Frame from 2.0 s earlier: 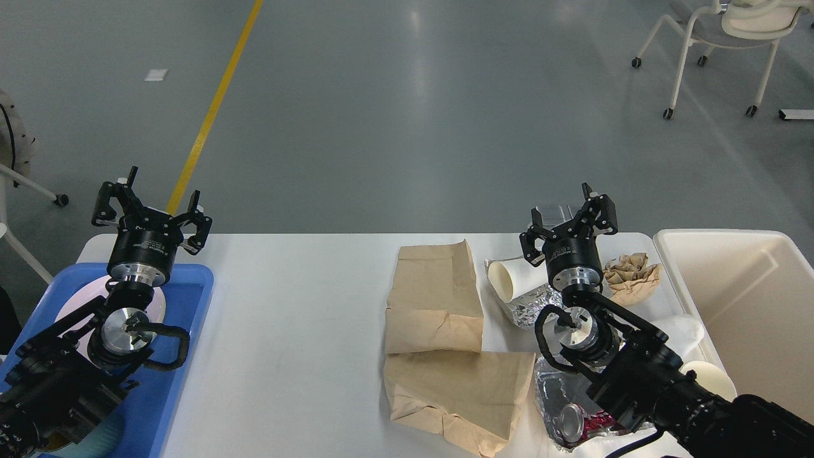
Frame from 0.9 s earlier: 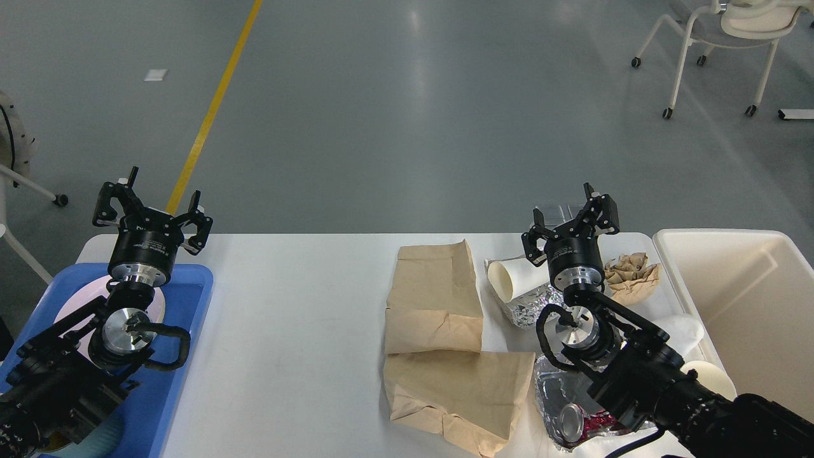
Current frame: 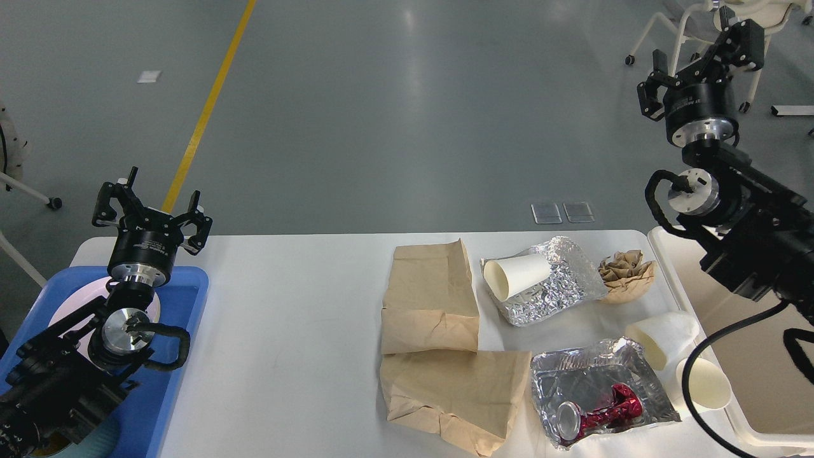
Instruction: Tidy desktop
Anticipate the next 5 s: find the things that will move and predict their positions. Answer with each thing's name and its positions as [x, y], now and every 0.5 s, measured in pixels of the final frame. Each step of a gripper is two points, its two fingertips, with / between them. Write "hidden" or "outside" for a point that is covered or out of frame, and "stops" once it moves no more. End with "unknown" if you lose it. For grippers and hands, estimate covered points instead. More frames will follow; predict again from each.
robot's right gripper: outside/[663, 35] [566, 48]/[588, 85] [530, 113]/[560, 146] [501, 181]/[544, 214] [490, 289]/[551, 286] [468, 276]/[522, 285] [429, 287]/[479, 299] [427, 293]/[477, 307] [427, 279]/[476, 293] stops

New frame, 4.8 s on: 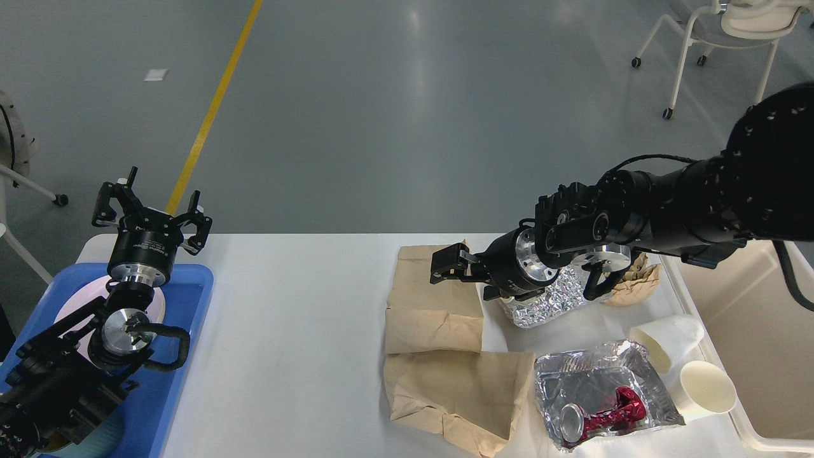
folded brown paper bag: [434, 298] [434, 298] [434, 298] [434, 298] [434, 298] [435, 299] [436, 305] [440, 311] [452, 294] [534, 260] [672, 231]
crushed red can: [602, 415] [602, 415] [602, 415] [602, 415] [602, 415] [602, 415] [607, 417] [616, 421] stops
robot's right gripper: [432, 273]/[481, 289] [438, 276]/[486, 292] [429, 318]/[475, 338] [427, 322]/[473, 343] [452, 301]/[499, 319] [459, 301]/[501, 315] [479, 341]/[479, 341] [466, 331]/[466, 331] [455, 294]/[455, 294] [537, 277]/[537, 277] [702, 243]/[702, 243]

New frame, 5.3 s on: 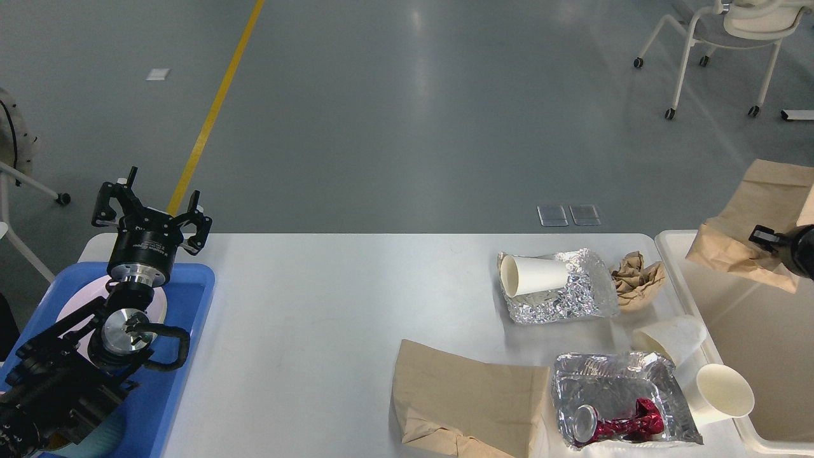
folded brown paper bag: [761, 225] [757, 273] hidden hidden hidden hidden hidden hidden hidden hidden hidden
wide brown paper bag: [467, 405] [467, 405] [467, 405] [467, 405] [467, 405] [467, 405] [467, 405] [467, 405] [465, 400] [459, 396] [441, 388]
robot's right gripper: [776, 245]/[776, 245] [741, 293]/[792, 318] [740, 302]/[794, 328] [677, 200]/[724, 225] [518, 232]/[572, 242] [502, 317]/[561, 315] [544, 373]/[601, 392] [488, 432]/outside [458, 411]/[497, 454] [480, 427]/[483, 430] [476, 434]/[476, 434]

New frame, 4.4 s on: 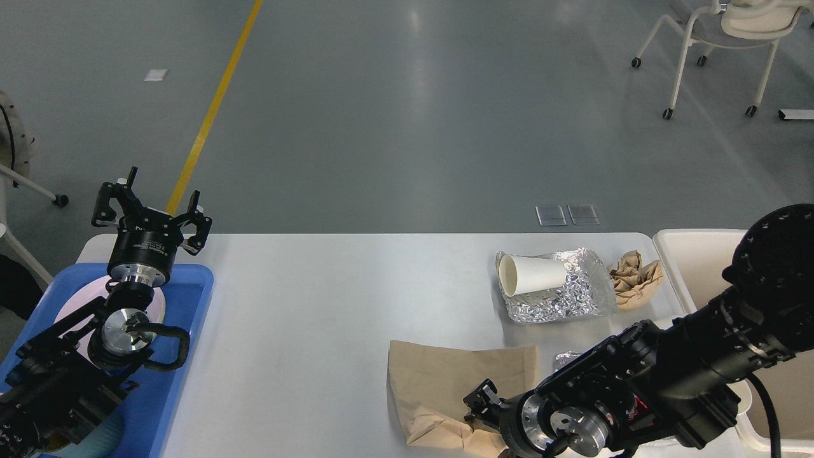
wide brown paper bag: [463, 397] [445, 390] [426, 383] [429, 314] [474, 287] [585, 191] [697, 198] [756, 215] [729, 280] [731, 352] [728, 351]
robot's right gripper: [477, 427]/[486, 439] [475, 434]/[475, 434] [453, 406]/[453, 406] [433, 309]/[433, 309] [524, 310]/[524, 310] [606, 200]/[606, 200] [741, 211]/[741, 211] [784, 228]/[784, 228] [752, 240]/[813, 256] [694, 205]/[748, 221] [531, 234]/[587, 242]

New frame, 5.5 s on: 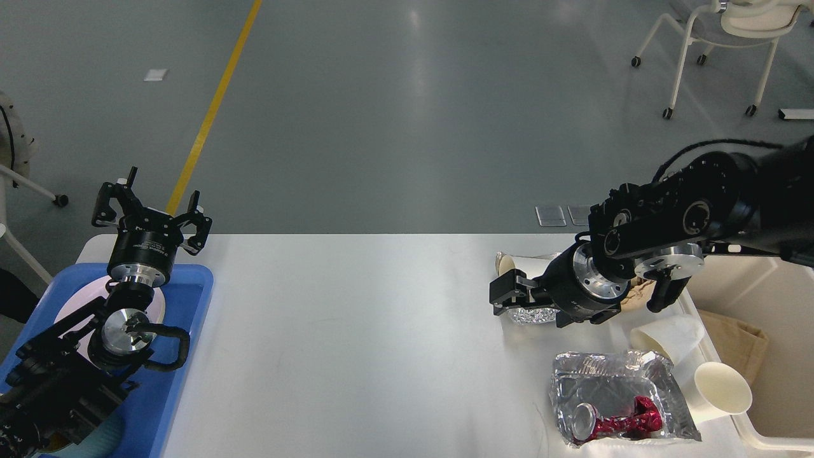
crinkled foil sheet: [558, 286] [558, 286] [557, 286] [551, 286] [547, 280] [495, 267] [580, 252] [665, 236] [746, 234] [738, 305] [706, 321]
white paper cup: [532, 275] [532, 275] [531, 276] [525, 281] [526, 276] [471, 276] [553, 261] [634, 245] [715, 239] [723, 313] hidden
foil tray: [621, 398] [621, 398] [618, 394] [607, 375] stops
crushed red can: [617, 421] [617, 421] [613, 416] [596, 393] stops
crumpled brown paper ball: [635, 281] hidden [635, 281] [635, 281] [635, 281] [632, 282] [630, 284] [629, 285] [653, 280] stops
robot's right gripper: [500, 299]/[555, 316] [547, 289]/[579, 329] [568, 309]/[573, 318] [582, 309]/[582, 309] [588, 294]/[588, 294] [547, 245]/[547, 245] [558, 273]/[558, 273] [728, 226]/[728, 226] outside [793, 231]/outside [739, 188]/[779, 224]

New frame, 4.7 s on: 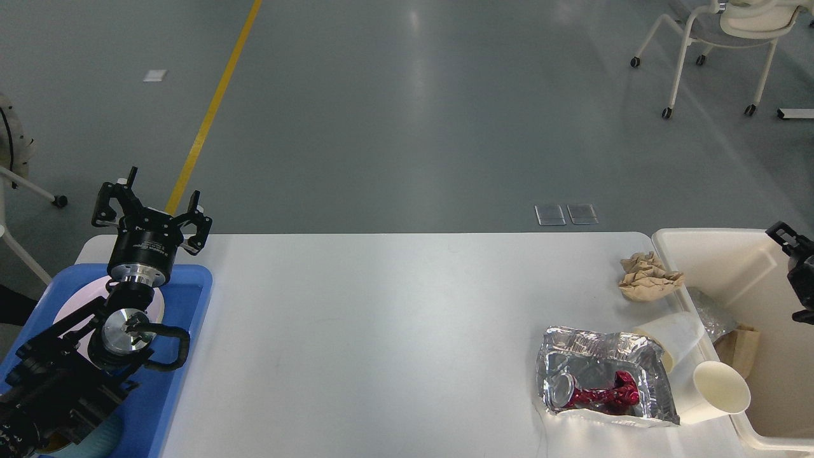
foil tray: [607, 375] [607, 375] [607, 375] [607, 375] [607, 375] [607, 375] [607, 375] [610, 369] [610, 361] [599, 359] [595, 358]
crushed red can: [596, 393] [596, 393] [596, 393] [596, 393] [596, 393] [596, 393] [596, 393] [598, 384] [595, 372] [584, 370] [579, 369]
white paper cup: [714, 393] [714, 393] [714, 393] [714, 393] [714, 393] [714, 393] [713, 394] [710, 397] [705, 390] [699, 377] [688, 341]
robot's right gripper: [780, 227]/outside [672, 165]/[713, 197] [511, 234]/[567, 246] [543, 308]/[601, 319] [644, 357]/[703, 382] [655, 361]/[714, 381] [656, 380]/[696, 393] [676, 394]/[676, 394] [680, 384]/[680, 384] [676, 365]/[676, 365] [679, 345]/[679, 345]

